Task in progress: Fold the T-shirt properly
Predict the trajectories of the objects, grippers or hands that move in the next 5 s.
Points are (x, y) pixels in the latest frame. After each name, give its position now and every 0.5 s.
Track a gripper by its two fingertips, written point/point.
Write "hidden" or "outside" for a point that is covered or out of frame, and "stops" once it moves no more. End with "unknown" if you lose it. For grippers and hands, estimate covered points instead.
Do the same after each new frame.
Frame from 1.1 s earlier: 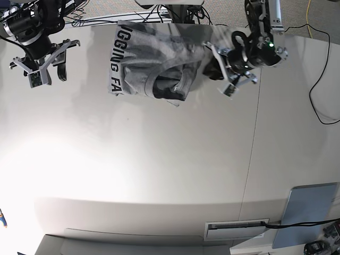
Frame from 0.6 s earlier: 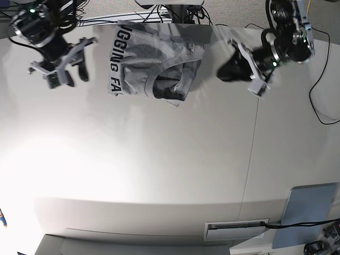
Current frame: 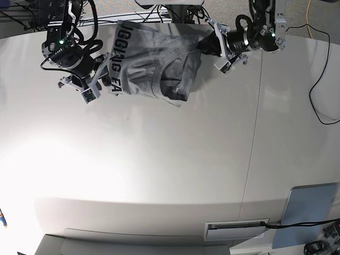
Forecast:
gray T-shirt with black lettering: (155, 63) (169, 73) (175, 76) (174, 76) (173, 77) (171, 79) (168, 82) stops
robot's left gripper: (204, 54)/(202, 52) (215, 105)/(212, 103) (222, 119)/(219, 117) (213, 71)/(210, 69) (220, 64)/(217, 62) (219, 73)/(217, 71) (219, 74)/(217, 72) (256, 63)/(255, 63) (266, 2)/(264, 2) outside outside
robot's right gripper: (109, 79)/(101, 83) (129, 61)/(122, 66) (131, 72)/(124, 77) (158, 88)/(151, 94) (144, 120)/(136, 124) (121, 129)/(113, 131) (120, 116)/(112, 119) (78, 76)/(70, 78) outside outside outside

